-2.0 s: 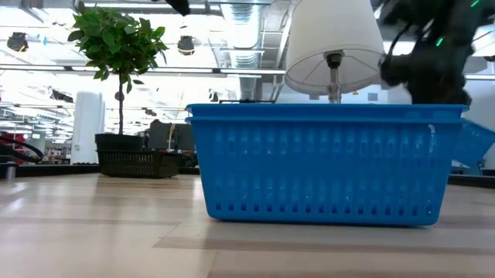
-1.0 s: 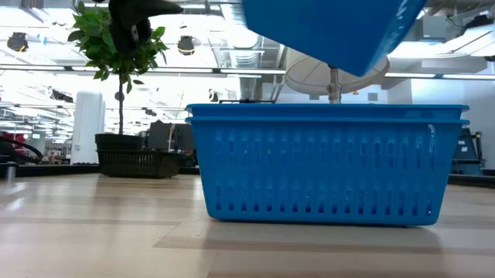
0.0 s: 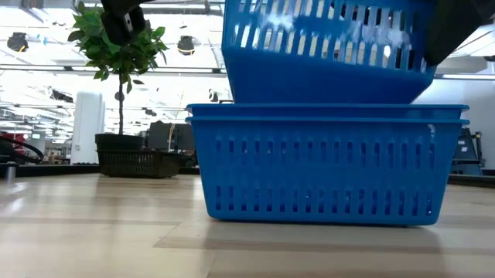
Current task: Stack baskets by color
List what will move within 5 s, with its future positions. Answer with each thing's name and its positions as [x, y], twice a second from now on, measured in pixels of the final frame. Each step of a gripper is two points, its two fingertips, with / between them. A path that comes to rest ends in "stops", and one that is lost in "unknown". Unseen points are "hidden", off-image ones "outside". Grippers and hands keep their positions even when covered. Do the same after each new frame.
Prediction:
blue plastic basket: [329, 42] [326, 97] [323, 141] stops
robot's left gripper: outside outside [180, 60]/[185, 46] [173, 100]/[181, 94] [178, 142]/[187, 141] [173, 156]/[182, 157] [169, 167]/[177, 168] [210, 136]/[210, 136] [254, 80]/[254, 80] [258, 105]/[258, 105] [258, 108]/[260, 106]
robot's right gripper: [438, 64]/[408, 70] [447, 62]/[399, 72] outside outside outside/[362, 14] [351, 10]/[348, 23] [347, 18]/[344, 30] [349, 20]/[346, 32] [349, 20]/[346, 32] [352, 23]/[349, 35] [352, 23]/[348, 34]

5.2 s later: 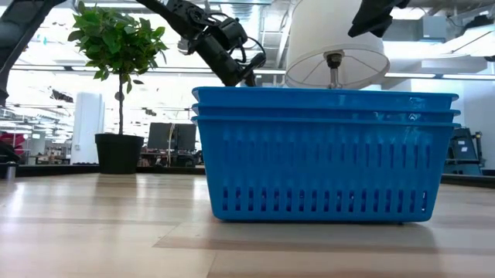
robot's left gripper: [256, 109]/[262, 104] [250, 105]/[261, 96] [219, 66]/[224, 58] [187, 3]/outside outside outside [134, 41]/[134, 41] [131, 63]/[131, 63] [137, 68]/[137, 68] [138, 78]/[138, 78] [138, 78]/[138, 78]
robot's right gripper: [352, 23]/[349, 34] [352, 23]/[349, 34] [329, 39]/[326, 53] [304, 11]/[305, 31] outside outside [357, 32]/[357, 32] [377, 55]/[377, 55] [385, 67]/[385, 67] [385, 80]/[384, 82] [385, 80]/[383, 82]

